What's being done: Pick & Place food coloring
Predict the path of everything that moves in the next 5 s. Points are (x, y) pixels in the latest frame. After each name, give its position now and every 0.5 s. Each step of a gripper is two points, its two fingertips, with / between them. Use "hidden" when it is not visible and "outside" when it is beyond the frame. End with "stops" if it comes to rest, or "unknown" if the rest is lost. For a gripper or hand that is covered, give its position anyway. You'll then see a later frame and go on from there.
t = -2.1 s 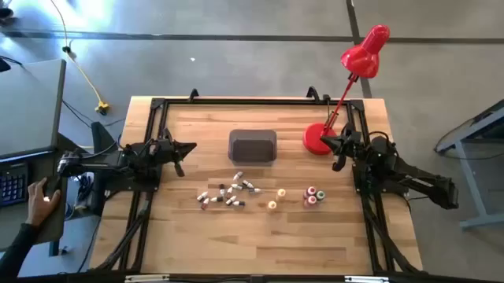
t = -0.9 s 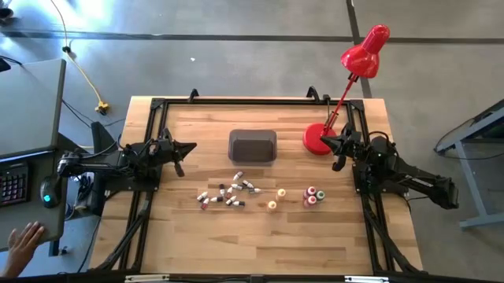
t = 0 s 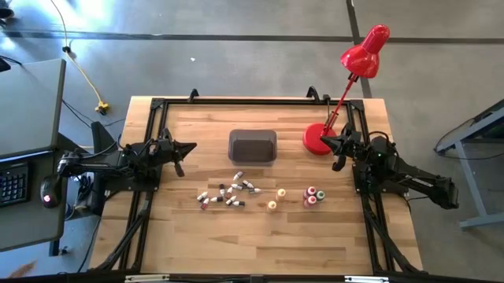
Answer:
robot's left gripper: (197, 145)/(197, 145) (197, 145)/(197, 145) (197, 145)/(197, 145) (198, 149)/(198, 149) (199, 151)/(199, 152) (198, 143)/(199, 148) (206, 138)/(207, 144) (211, 139)/(212, 145) stops
robot's right gripper: (320, 138)/(320, 138) (320, 138)/(320, 138) (321, 136)/(321, 136) (322, 133)/(322, 133) (321, 137)/(321, 136) (323, 145)/(323, 138) (321, 164)/(318, 157) (325, 195)/(320, 188) (318, 198)/(315, 192) stops

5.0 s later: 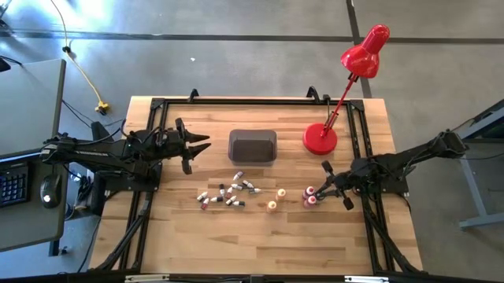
green food coloring bottle: (319, 197) (319, 197) (311, 177) (308, 150) (292, 139) (272, 136) (268, 139) stops
robot's right gripper: (316, 197)/(315, 195) (316, 196)/(315, 195) (309, 175)/(309, 174) (317, 145)/(318, 143) (292, 135)/(293, 133) (262, 133)/(262, 131) (258, 133)/(259, 132) (260, 133)/(261, 130) (261, 131)/(261, 131) (260, 128)/(260, 128) (262, 136)/(262, 133)

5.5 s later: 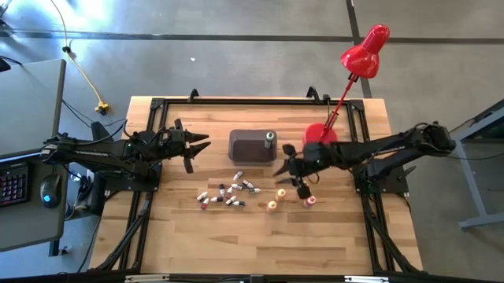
yellow food coloring bottle: (280, 195) (280, 195) (280, 195) (280, 194) (272, 190) (266, 179) (259, 168) (259, 168) (259, 168) (259, 169) (258, 163)
robot's right gripper: (275, 184)/(273, 178) (281, 195)/(278, 186) (282, 198)/(278, 188) (281, 197)/(278, 188) (274, 193)/(271, 186) (268, 162)/(268, 156) (268, 170)/(267, 165) (260, 171)/(258, 159) (259, 172)/(257, 159) (259, 172)/(257, 164) (256, 172)/(254, 167)

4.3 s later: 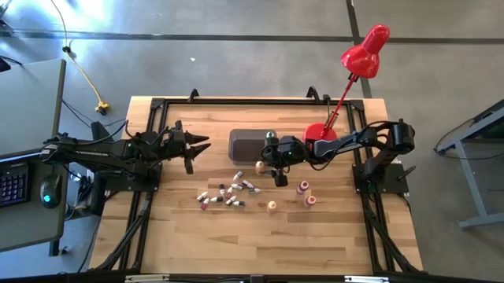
yellow food coloring bottle: (259, 168) (259, 170) (256, 153) (269, 148) stops
robot's right gripper: (259, 173)/(257, 162) (258, 171)/(257, 165) (256, 152)/(257, 146) (267, 147)/(267, 141) stops

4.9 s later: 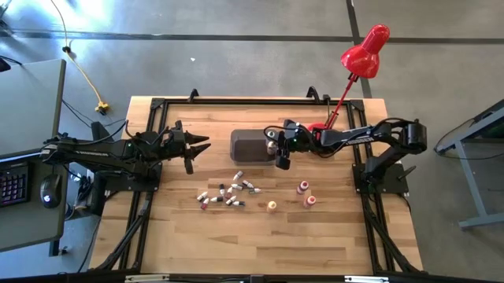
magenta food coloring bottle: (302, 188) (302, 188) (302, 188) (302, 188) (302, 188) (302, 188) (302, 188) (302, 188) (302, 188) (299, 185) (286, 166)
robot's right gripper: (270, 148)/(271, 142) (269, 147)/(270, 141) (269, 147)/(270, 141) (267, 148)/(269, 140) (265, 144)/(267, 135) (284, 177)/(282, 167) (297, 181)/(298, 171) (302, 189)/(303, 180) (302, 190)/(303, 181) (300, 187)/(301, 180) (282, 172)/(283, 164)

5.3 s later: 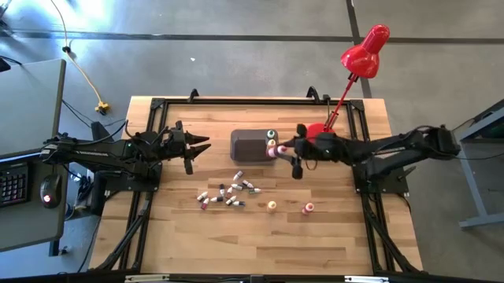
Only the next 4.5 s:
yellow food coloring bottle: (271, 208) (271, 208) (271, 208) (271, 208) (271, 208) (271, 208) (270, 208) (270, 205) (267, 176) (265, 148)
robot's right gripper: (275, 154)/(276, 146) (269, 155)/(270, 147) (270, 155)/(272, 149) (270, 157)/(272, 148) (273, 154)/(274, 145) (277, 191)/(273, 181) (272, 210)/(266, 198) (271, 215)/(266, 203) (267, 207)/(265, 201) (263, 149)/(263, 142)

